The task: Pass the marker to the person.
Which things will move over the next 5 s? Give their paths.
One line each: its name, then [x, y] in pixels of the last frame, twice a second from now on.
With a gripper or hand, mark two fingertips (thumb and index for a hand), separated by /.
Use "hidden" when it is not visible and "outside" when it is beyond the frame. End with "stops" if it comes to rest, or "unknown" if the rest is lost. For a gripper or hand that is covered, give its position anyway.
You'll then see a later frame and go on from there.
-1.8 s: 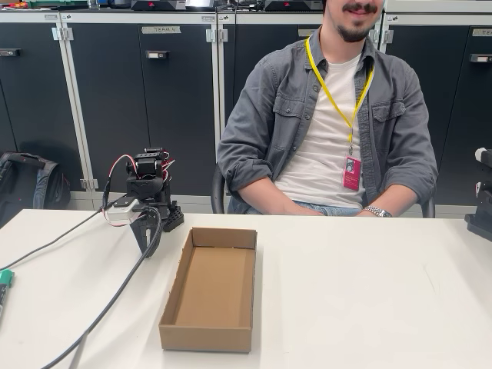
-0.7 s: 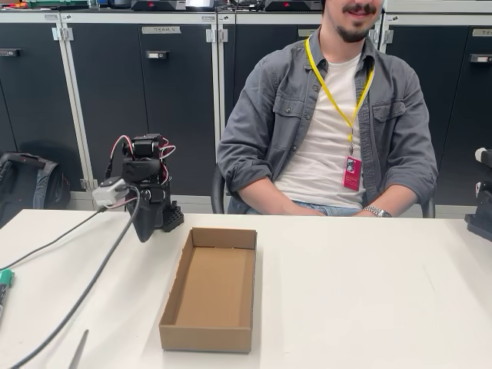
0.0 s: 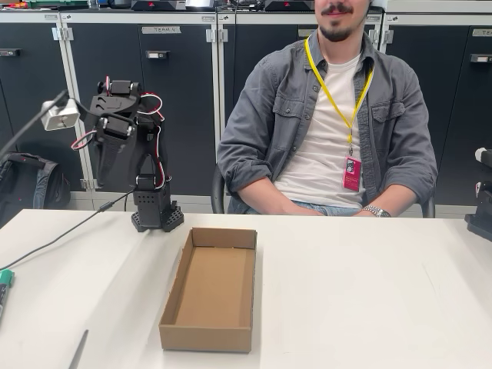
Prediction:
green-capped marker: [1, 298] [1, 298] [1, 298] [7, 295] [12, 294] stops
gripper: [104, 189]/[104, 189] [22, 172]/[22, 172] [19, 174]/[18, 174] [7, 179]/[5, 178] [3, 182]/outside outside outside [37, 234]/[13, 229] [49, 251]/[25, 256] [69, 248]/[61, 262] [80, 237]/[81, 253]

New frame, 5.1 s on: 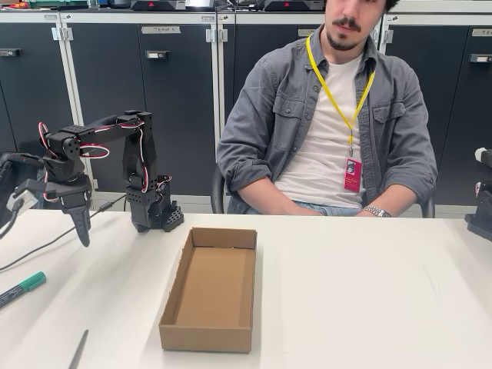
gripper: [85, 234]/[86, 250] [70, 241]/[56, 252] [69, 244]/[31, 244] [68, 258]/[28, 254] [42, 279]/[1, 270] [3, 287]/outside outside [26, 298]/outside [31, 298]/outside [29, 305]/outside [7, 318]/outside

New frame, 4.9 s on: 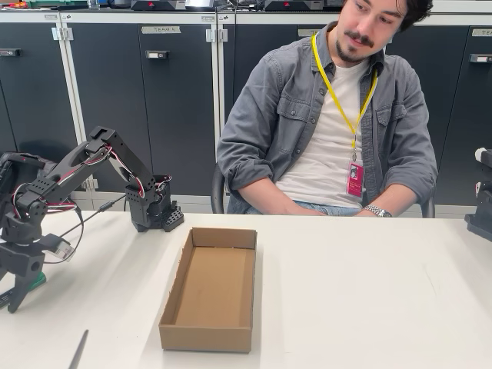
green-capped marker: [12, 294] [15, 298] [21, 287] [42, 264] [110, 249] [183, 189] [238, 154] [273, 153] [304, 159] [335, 164] [330, 177]
hand on the right: outside outside outside [331, 91]/[311, 107] [337, 141]/[280, 182] [338, 161]/[276, 208] [343, 166]/[280, 215] [358, 174]/[298, 217] [376, 183]/[318, 218] [393, 192]/[338, 220] [389, 195]/[334, 222]
gripper: [9, 316]/outside [0, 319]/outside [10, 303]/[3, 301] [43, 276]/[33, 274] [126, 262]/[119, 262] [197, 212]/[197, 208] [264, 157]/[267, 148] [322, 167]/[325, 161] [354, 133]/[355, 128] [348, 158]/[349, 156] [342, 175]/[343, 174]

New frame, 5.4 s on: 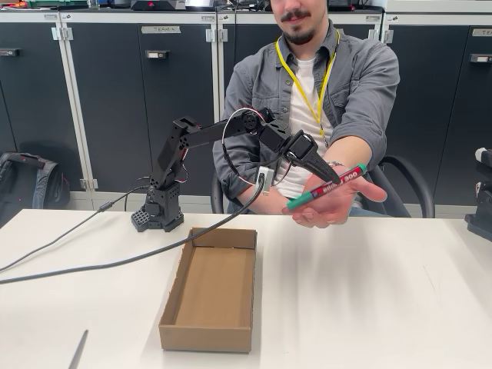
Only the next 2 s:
green-capped marker: [327, 188] [330, 209] stops
gripper: [339, 180]/[341, 178] [333, 184]/[343, 181] [328, 191]/[337, 186] stops

